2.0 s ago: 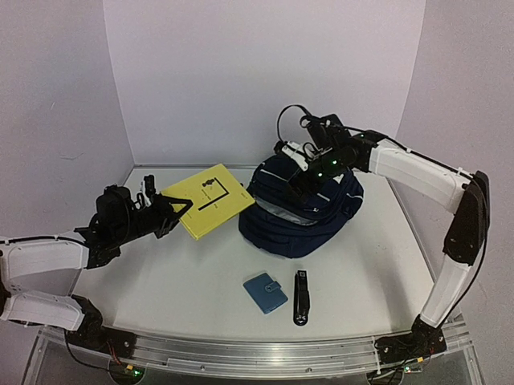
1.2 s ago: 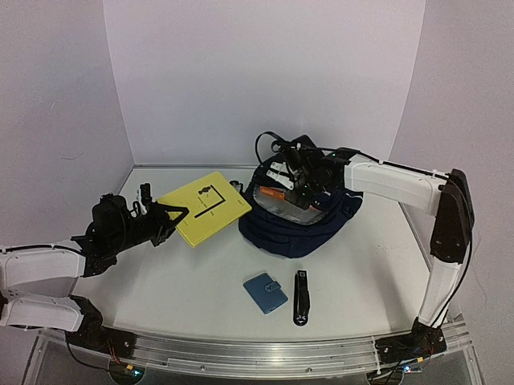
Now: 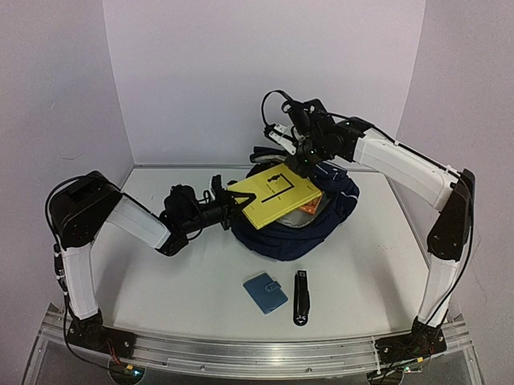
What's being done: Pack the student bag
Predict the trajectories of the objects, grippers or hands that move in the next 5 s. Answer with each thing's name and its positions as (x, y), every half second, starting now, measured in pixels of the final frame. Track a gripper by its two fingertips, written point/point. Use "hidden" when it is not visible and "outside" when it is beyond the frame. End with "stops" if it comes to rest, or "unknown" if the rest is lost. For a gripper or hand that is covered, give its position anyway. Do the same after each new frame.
yellow book: (275, 193) (284, 188) (285, 183) (289, 178) (282, 179) (284, 183) hidden hidden hidden hidden hidden
navy backpack: (294, 205) (290, 206) (291, 205) (292, 205) (284, 209) (284, 209) (283, 210) (283, 211) (287, 207) (296, 203) (296, 203)
orange book: (292, 190) (288, 192) (289, 193) (290, 195) (281, 200) (281, 201) (281, 201) (279, 201) hidden hidden hidden
robot's left gripper: (253, 199)/(254, 196) (264, 196)/(265, 193) (271, 190)/(271, 187) (271, 184)/(272, 174) (258, 186)/(261, 171) (266, 194)/(266, 191) (270, 193)/(273, 182) (236, 220)/(248, 201) (191, 201)/(211, 186) (220, 176)/(237, 179) (237, 183)/(245, 188)
robot's right gripper: (292, 160)/(293, 158) (285, 167)/(286, 165) (281, 171)/(283, 170) (281, 173)/(282, 172) (279, 170)/(280, 169) (278, 171)/(279, 170) (277, 181)/(278, 180) (277, 191)/(278, 191) (291, 218)/(291, 217) (318, 212)/(318, 211) (319, 211)/(319, 209)

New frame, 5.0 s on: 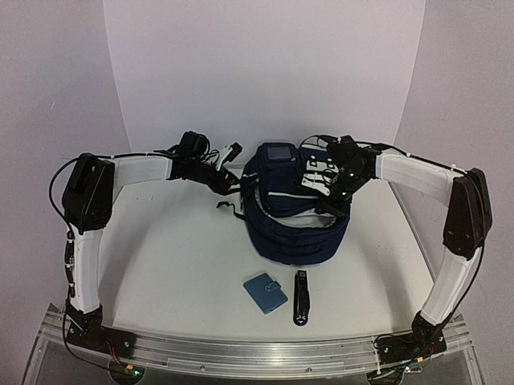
navy backpack: (296, 203) (296, 203) (296, 203) (296, 203) (296, 203) (296, 204) (296, 204) (293, 205) (292, 205) (287, 205) (269, 206)
robot's left gripper: (237, 183)/(245, 188) (245, 181)/(249, 187) (252, 187)/(253, 190) (252, 190)/(252, 191) (250, 197)/(251, 199) (249, 209)/(249, 210) (258, 225)/(258, 227) (263, 227)/(264, 228) (257, 229)/(258, 230) (259, 231)/(260, 232) (266, 238)/(267, 239)
robot's right gripper: (319, 211)/(319, 209) (319, 210)/(319, 209) (319, 210)/(319, 209) (319, 210)/(319, 208) (317, 210)/(317, 209) (313, 213)/(314, 212) (310, 216)/(311, 215) (293, 222)/(297, 217) (334, 200)/(349, 198) (323, 227)/(334, 232) (292, 231)/(303, 236)

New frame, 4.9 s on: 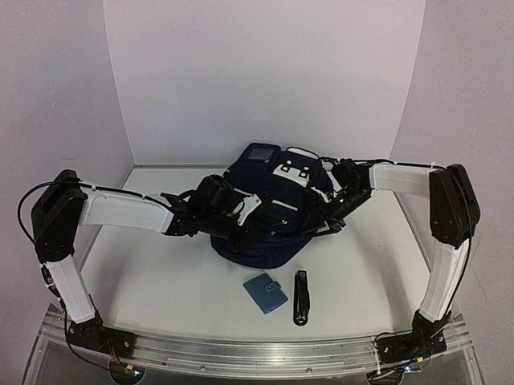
navy backpack: (271, 205) (257, 207) stops
robot's left gripper: (264, 238)/(264, 239) (271, 234)/(272, 236) (282, 235)/(284, 236) (299, 238)/(311, 248) (266, 203)/(284, 214) (244, 210)/(264, 219) (237, 211)/(256, 224) (256, 226)/(263, 246) (274, 224)/(277, 239) (270, 225)/(271, 228) (264, 226)/(264, 229)
robot's right gripper: (300, 231)/(310, 236) (282, 228)/(293, 233) (309, 206)/(319, 214) (311, 215)/(322, 221) (301, 233)/(308, 228) (297, 242)/(303, 237) (299, 239)/(299, 239) (298, 237)/(298, 237) (297, 237)/(297, 237) (302, 230)/(303, 229) (311, 207)/(312, 207)

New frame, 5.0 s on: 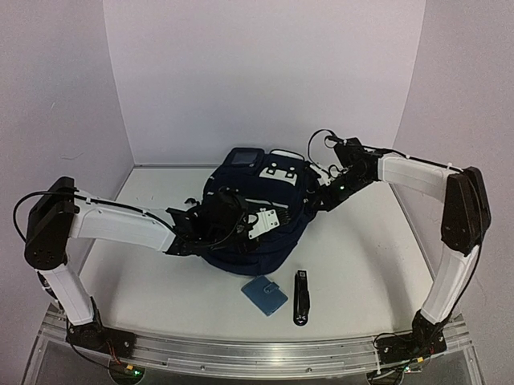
robot's left gripper: (264, 226)/(264, 229) (262, 222)/(265, 228) (242, 209)/(255, 220) (261, 218)/(275, 226) (274, 219)/(286, 226) (276, 221)/(284, 227) (278, 220)/(279, 220) (274, 220)/(280, 224) (269, 223)/(271, 224) (243, 218)/(244, 218) (242, 214)/(243, 215)
robot's right gripper: (311, 207)/(312, 207) (309, 198)/(309, 198) (316, 186)/(325, 185) (311, 203)/(320, 205) (298, 209)/(308, 211) (292, 210)/(300, 214) (290, 211)/(298, 215) (289, 211)/(298, 215) (288, 212)/(297, 216) (289, 214)/(298, 217) (293, 194)/(302, 194)

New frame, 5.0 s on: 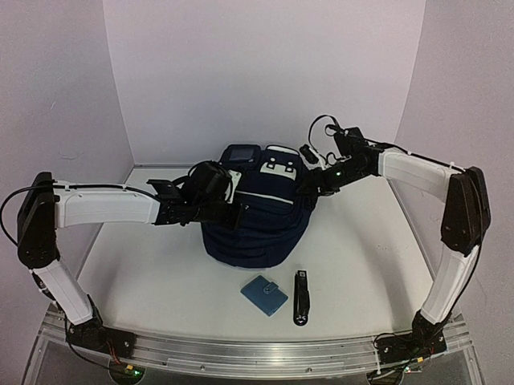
robot's left gripper: (242, 214)/(243, 215) (243, 213)/(245, 213) (241, 211)/(243, 211) (209, 204)/(210, 204) (206, 194)/(207, 194) (206, 182)/(211, 182) (188, 179)/(209, 180) (255, 240)/(270, 259) (289, 272)/(313, 287) (308, 284)/(340, 296) (294, 282)/(327, 296)
robot's right gripper: (293, 194)/(302, 194) (269, 210)/(277, 200) (272, 209)/(273, 207) (279, 204)/(280, 203) (279, 203)/(279, 203) (275, 199)/(276, 199) (271, 212)/(285, 197) (327, 208)/(345, 202) (341, 223)/(358, 216) stops

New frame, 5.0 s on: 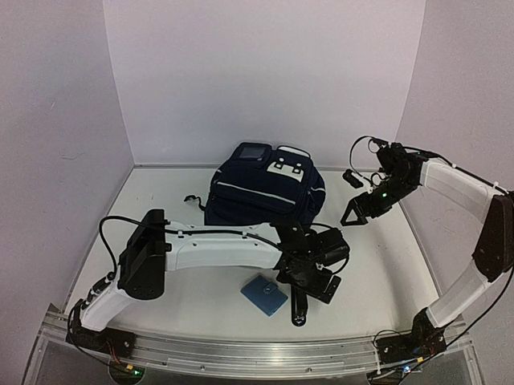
black stapler: (299, 298) (305, 298) (306, 295) (305, 294) (305, 294) (305, 295) (297, 293) (276, 255) (244, 230) (221, 225) (216, 225)
robot's left gripper: (294, 282)/(327, 296) (291, 292)/(316, 303) (307, 287)/(316, 294) (295, 291)/(311, 308) (300, 296)/(311, 306) (300, 298)/(311, 307) (295, 295)/(304, 302) (287, 250)/(298, 254) (242, 232)/(254, 232) (215, 229)/(226, 226) (212, 230)/(222, 225)
robot's right gripper: (343, 223)/(360, 215) (343, 223)/(360, 215) (343, 223)/(360, 215) (343, 223)/(359, 216) (342, 224)/(358, 217) (341, 223)/(358, 216) (339, 220)/(356, 214) (332, 202)/(347, 196) (279, 202)/(293, 186) (254, 216)/(267, 195) (260, 199)/(265, 192)

